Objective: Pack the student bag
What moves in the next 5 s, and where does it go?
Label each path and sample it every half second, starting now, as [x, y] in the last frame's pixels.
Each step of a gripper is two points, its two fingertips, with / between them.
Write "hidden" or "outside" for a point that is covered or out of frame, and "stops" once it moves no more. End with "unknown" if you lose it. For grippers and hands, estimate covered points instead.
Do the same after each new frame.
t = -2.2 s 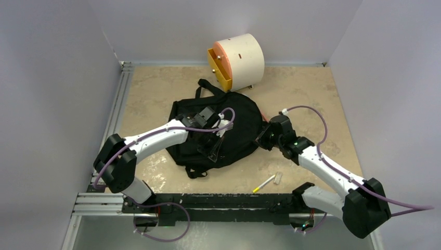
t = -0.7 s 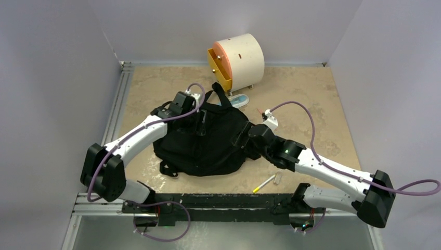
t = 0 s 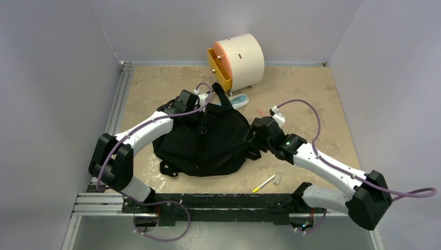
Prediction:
black backpack: [202, 137] [202, 137] [205, 142] [208, 142] stops
robot's left gripper: [206, 132]/[207, 132] [207, 133]/[208, 133] [202, 136]/[203, 136] [210, 136]/[215, 137] [171, 123]/[180, 119] [170, 138]/[179, 132] [173, 140]/[181, 134] stops
robot's right gripper: [243, 136]/[254, 142] [242, 140]/[250, 145] [249, 124]/[249, 124] [248, 106]/[252, 106] [248, 94]/[256, 95] [197, 110]/[204, 106] [192, 116]/[196, 109] [194, 127]/[195, 115] [195, 131]/[193, 120] [199, 130]/[196, 119] [201, 127]/[199, 117]

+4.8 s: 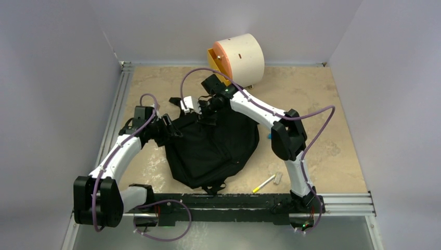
robot's left gripper: [174, 140]/[182, 135] [174, 140]/[183, 135] [175, 140]/[183, 134] [175, 140]/[183, 134] [177, 125]/[186, 120] [186, 121]/[194, 114] [194, 114]/[203, 109] [198, 113]/[207, 110] [204, 118]/[211, 117] [206, 119]/[207, 119] [207, 120]/[208, 120]
robot's right gripper: [202, 127]/[199, 116] [199, 130]/[197, 120] [199, 129]/[198, 127] [198, 126]/[198, 126] [200, 128]/[200, 128] [200, 129]/[200, 129] [200, 128]/[200, 128] [200, 128]/[200, 128] [201, 128]/[201, 128] [203, 131]/[203, 131] [209, 151]/[209, 151]

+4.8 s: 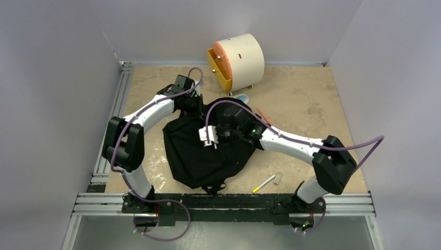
robot's left gripper: [207, 120]/[208, 119] [207, 121]/[208, 121] [207, 119]/[208, 119] [204, 111]/[208, 111] [176, 107]/[187, 104] [183, 128]/[193, 125] [186, 129]/[196, 126] [198, 137]/[208, 136] [204, 140]/[215, 138] [206, 139]/[216, 139] [208, 139]/[212, 139]
robot's right gripper: [206, 141]/[206, 141] [215, 167]/[215, 167] [216, 173]/[216, 173] [216, 179]/[213, 170] [208, 149]/[220, 138] [209, 139]/[219, 137] [212, 139]/[217, 139] [219, 137]/[219, 137] stops

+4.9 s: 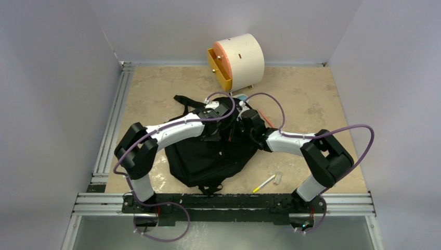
black backpack: [210, 142] [210, 142] [210, 142] [210, 141] [210, 140] [207, 137] [202, 130] stops
light blue and white oval package: [236, 101] [236, 101] [236, 101] [236, 101] [236, 101] [239, 101] [245, 104] stops
robot's left gripper: [207, 139]/[212, 140] [208, 139]/[209, 139] [199, 136]/[200, 136] [202, 129]/[203, 129] [199, 126]/[200, 126] [198, 124]/[199, 124] [200, 111]/[201, 111] [195, 112]/[196, 112] [195, 113]/[196, 113] stops
robot's right gripper: [221, 137]/[221, 137] [221, 137]/[221, 137] [221, 137]/[221, 137] [222, 124]/[229, 125] [248, 110]/[264, 114] [246, 122]/[252, 123] [237, 135]/[238, 135] [259, 117]/[272, 124] [265, 126]/[272, 139] [279, 127]/[282, 141] [282, 132]/[285, 140]

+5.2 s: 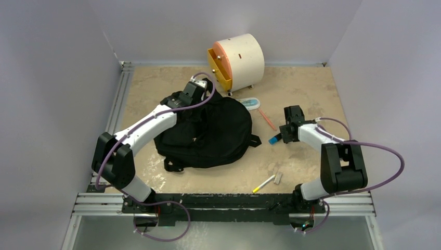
black highlighter with blue cap: [278, 137] [276, 132] [280, 133] [281, 133] [281, 133] [282, 121] [232, 117] [208, 124] [205, 122] [200, 128] [197, 132]
robot's right gripper: [283, 133]/[284, 137] [289, 125]/[289, 125] [284, 120]/[294, 129] [277, 122]/[289, 127] [279, 126]/[285, 128] [283, 116]/[286, 117] [226, 107]/[228, 107] [208, 113]/[210, 114] [206, 112]/[208, 113] [201, 117]/[203, 118] [194, 119]/[197, 120]

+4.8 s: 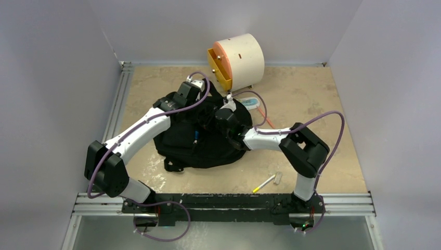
orange pen: [266, 118] [266, 118] [266, 118] hidden hidden [266, 118] [268, 117] [273, 110] [253, 109] [216, 115] [205, 119]
robot's right gripper: [197, 120]/[199, 121] [192, 118]/[195, 119] [196, 119]/[202, 121] [233, 104]/[240, 106] [258, 105]/[269, 107] [257, 114]/[269, 114] [263, 115]/[268, 115] [270, 115]/[270, 115] [263, 89]/[263, 89] [217, 111]/[217, 111] [205, 118]/[205, 118]

